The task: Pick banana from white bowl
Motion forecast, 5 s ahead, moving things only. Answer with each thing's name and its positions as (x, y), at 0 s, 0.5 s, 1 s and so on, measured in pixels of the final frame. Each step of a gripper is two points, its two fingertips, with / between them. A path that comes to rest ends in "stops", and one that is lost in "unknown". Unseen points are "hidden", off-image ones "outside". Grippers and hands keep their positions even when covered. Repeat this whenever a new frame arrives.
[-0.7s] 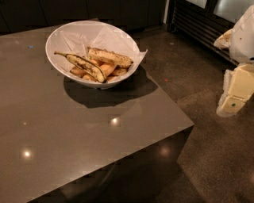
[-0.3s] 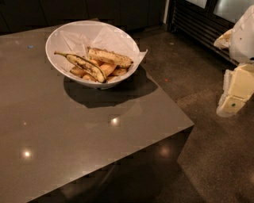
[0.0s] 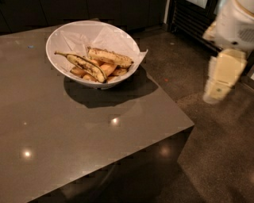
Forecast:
robot gripper: (211, 101)/(210, 91) (188, 87)/(187, 77) (172, 77)/(171, 67) (159, 68)/(158, 59) (146, 59)/(145, 50) (132, 57)/(132, 48) (122, 57)/(122, 48) (114, 60)/(115, 49) (112, 63)/(114, 51) (113, 65)/(114, 52) (114, 66)/(115, 53)

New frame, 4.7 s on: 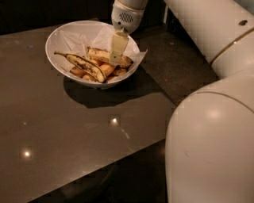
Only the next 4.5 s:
spotted yellow banana: (111, 58) (111, 58) (111, 58) (111, 57) (111, 57) (112, 55) (111, 52) (116, 51) (131, 55) (146, 59)
robot gripper: (114, 65)/(115, 53) (114, 66)/(115, 53) (114, 66)/(115, 54) (114, 65)/(116, 55) (114, 64)/(116, 55) (115, 62)/(116, 53) (114, 59)/(116, 51) (119, 59)/(121, 50) (136, 64)/(138, 54) (152, 69)/(154, 57)

